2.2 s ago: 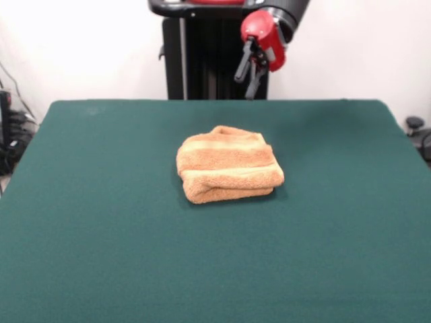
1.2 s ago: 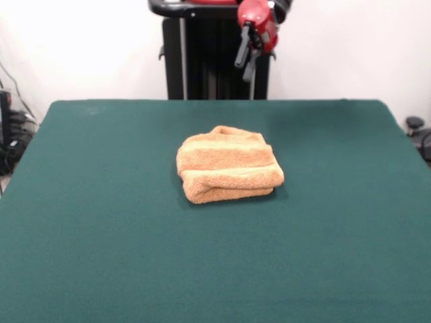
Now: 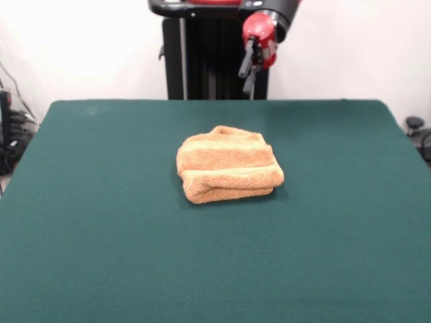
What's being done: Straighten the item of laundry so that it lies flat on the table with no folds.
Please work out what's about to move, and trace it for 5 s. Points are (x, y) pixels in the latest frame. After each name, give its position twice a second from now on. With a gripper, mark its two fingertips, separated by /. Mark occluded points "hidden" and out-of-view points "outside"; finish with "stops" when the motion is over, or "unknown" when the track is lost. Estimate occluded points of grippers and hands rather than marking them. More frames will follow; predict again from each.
gripper: (248, 91)/(245, 78) (249, 96)/(247, 84) (254, 102)/(252, 91) (263, 106)/(260, 95) (262, 109)/(259, 97) (251, 112)/(248, 100) (249, 117)/(246, 106) (255, 125)/(252, 115) (263, 132)/(260, 123) stops

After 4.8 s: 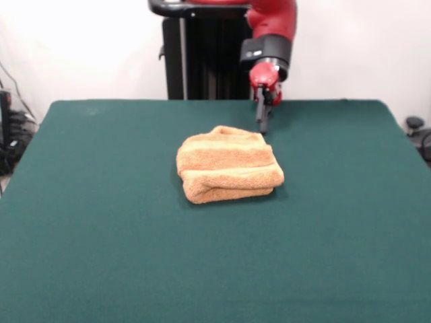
gripper: (266, 132)/(262, 123) (264, 133)/(260, 124) (263, 133)/(260, 125) (261, 135)/(257, 126) (260, 136)/(257, 127) (261, 138)/(257, 128) (262, 141)/(258, 131) (262, 142)/(258, 132) stops

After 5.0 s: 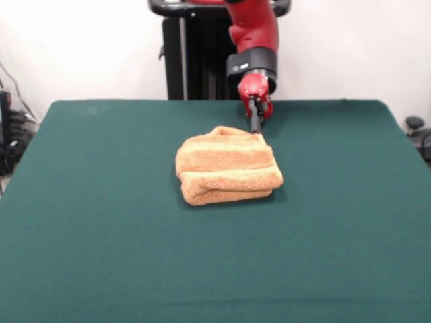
gripper: (260, 143)/(258, 134) (259, 146)/(259, 146) (259, 146)/(259, 146) (259, 147)/(257, 137) (259, 147)/(257, 137) (259, 147)/(257, 137) (260, 147)/(257, 137) (260, 147)/(257, 136) (263, 147)/(261, 136) (270, 145)/(267, 134) (275, 144)/(273, 133)

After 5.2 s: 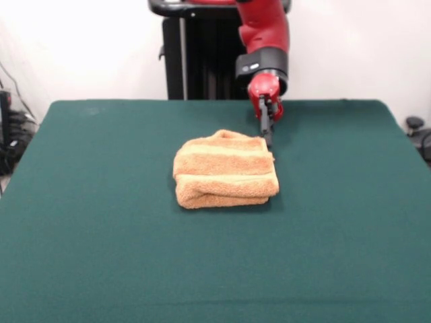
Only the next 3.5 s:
gripper: (272, 145)/(269, 134) (264, 146)/(261, 136) (260, 147)/(257, 137) stops

